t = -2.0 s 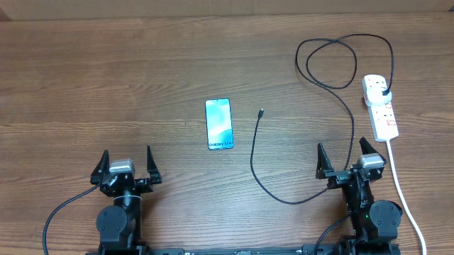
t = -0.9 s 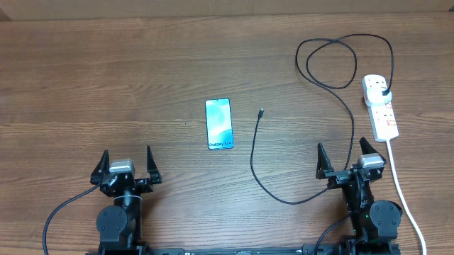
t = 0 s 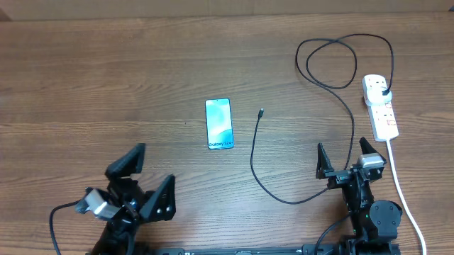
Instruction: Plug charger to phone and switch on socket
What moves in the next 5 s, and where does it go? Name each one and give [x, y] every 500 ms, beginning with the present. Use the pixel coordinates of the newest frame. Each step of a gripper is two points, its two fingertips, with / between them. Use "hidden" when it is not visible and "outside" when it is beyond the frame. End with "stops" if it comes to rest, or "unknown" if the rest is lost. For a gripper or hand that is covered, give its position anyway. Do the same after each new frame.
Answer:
robot's left gripper: [143, 143]/[171, 172] [115, 123]/[158, 128] [145, 120]/[180, 119] [158, 113]/[200, 108] [184, 120]/[222, 113] [197, 102]/[233, 97] [197, 101]/[233, 96] [197, 108]/[232, 103] [198, 113]/[232, 108] [205, 124]/[236, 120] [204, 128]/[235, 125]

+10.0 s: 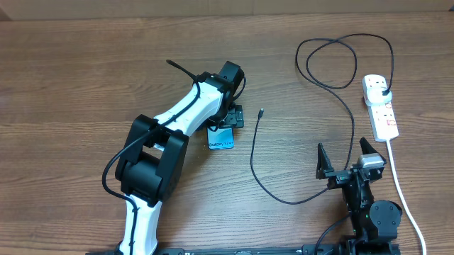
blue-screen smartphone: [219, 124] [219, 124] [218, 124] [217, 123] [217, 124] [224, 128] [241, 129] [235, 103] [222, 90] stops
robot's left gripper: [203, 127]/[234, 124] [202, 127]/[233, 123] [203, 127]/[232, 124] [204, 127]/[231, 124] [205, 127]/[230, 125] [207, 126]/[232, 124] [236, 137]/[256, 123] [227, 108]/[235, 85] [221, 100]/[224, 73] [222, 98]/[224, 71] [222, 97]/[223, 70]

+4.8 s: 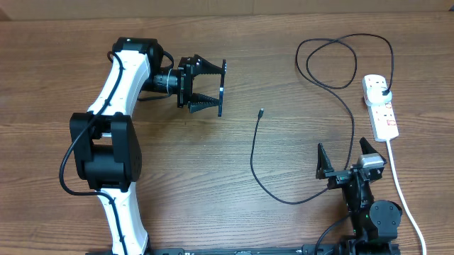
robot's right gripper: [322, 144]/[360, 139] [291, 171]/[317, 145] [298, 217]/[314, 167] [312, 222]/[324, 156] [342, 148]/[363, 90] [332, 117]/[348, 55] [321, 73]/[339, 23] [313, 75]/[335, 22] [336, 61]/[379, 60] [301, 124]/[327, 124] [295, 131]/[324, 134]

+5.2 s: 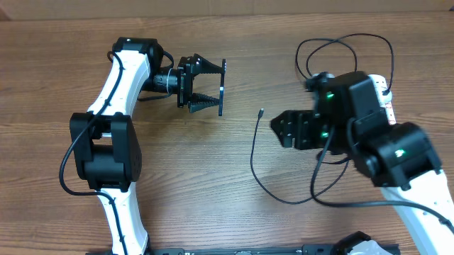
blue-screen smartphone: [222, 87] [222, 87] [222, 91] [222, 92] hidden hidden hidden hidden hidden hidden [240, 86]
robot's right gripper: [273, 124]/[300, 122] [226, 112]/[256, 108] [216, 100]/[246, 99] [210, 101]/[237, 101] [214, 101]/[233, 100] [212, 103]/[229, 102] [214, 103]/[226, 102] [216, 103]/[225, 102] [217, 103]/[223, 102] [221, 103]/[223, 103] [226, 99]/[226, 99]

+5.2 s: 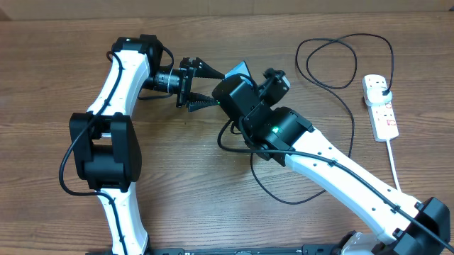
blue-screen smartphone: [240, 86] [236, 92] [231, 98] hidden hidden [186, 82] [167, 86] stops
robot's left gripper: [219, 100]/[224, 75] [227, 103]/[232, 80] [229, 95]/[231, 86] [228, 93]/[229, 92] [220, 101]/[220, 101] [177, 91]/[177, 91] [167, 93]/[168, 93] stops
robot's right gripper: [240, 93]/[240, 93] [232, 96]/[232, 96] [230, 96]/[230, 96] [228, 86]/[229, 106] [278, 95]/[308, 119] [273, 103]/[304, 119] [258, 110]/[282, 117] [257, 110]/[275, 115] [254, 111]/[271, 115] [258, 121]/[269, 123] [261, 121]/[264, 122]

